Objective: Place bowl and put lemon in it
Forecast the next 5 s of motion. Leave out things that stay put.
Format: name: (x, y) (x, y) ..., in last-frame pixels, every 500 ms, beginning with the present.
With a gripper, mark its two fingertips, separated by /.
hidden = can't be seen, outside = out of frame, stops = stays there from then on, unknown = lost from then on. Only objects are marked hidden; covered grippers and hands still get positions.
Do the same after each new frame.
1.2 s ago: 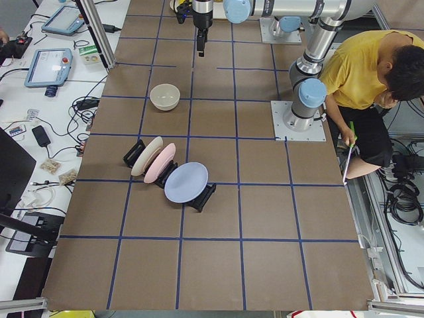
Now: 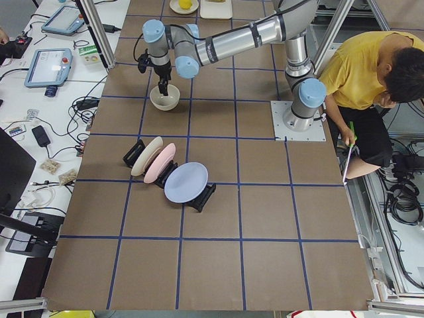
cream bowl: (165, 97) (165, 97) (165, 97) (167, 83) (173, 74) (179, 68) (186, 62) stops
yellow lemon: (185, 4) (185, 4) (185, 4) (185, 4) hidden hidden hidden hidden hidden (186, 41) (187, 48)
right gripper: (165, 96)/(164, 91) (158, 114)/(159, 106) (159, 112)/(159, 108) (162, 97)/(162, 94) (168, 88)/(168, 85) (175, 81)/(175, 78) (182, 75)/(182, 71) (184, 67)/(184, 62) (189, 60)/(189, 54) (194, 55)/(194, 49) (195, 54)/(194, 48)
left gripper: outside outside outside (184, 6)/(184, 2) outside outside outside outside outside (186, 43)/(186, 38) (186, 50)/(187, 44)

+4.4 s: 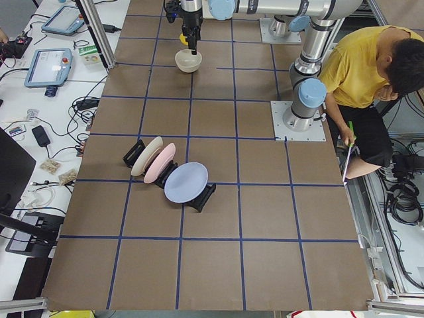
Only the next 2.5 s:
yellow lemon: (186, 39) (187, 46) (188, 53) (189, 60) stops
left gripper: (185, 42)/(186, 36) (186, 48)/(187, 43) (187, 55)/(187, 49) (187, 61)/(188, 56) outside outside

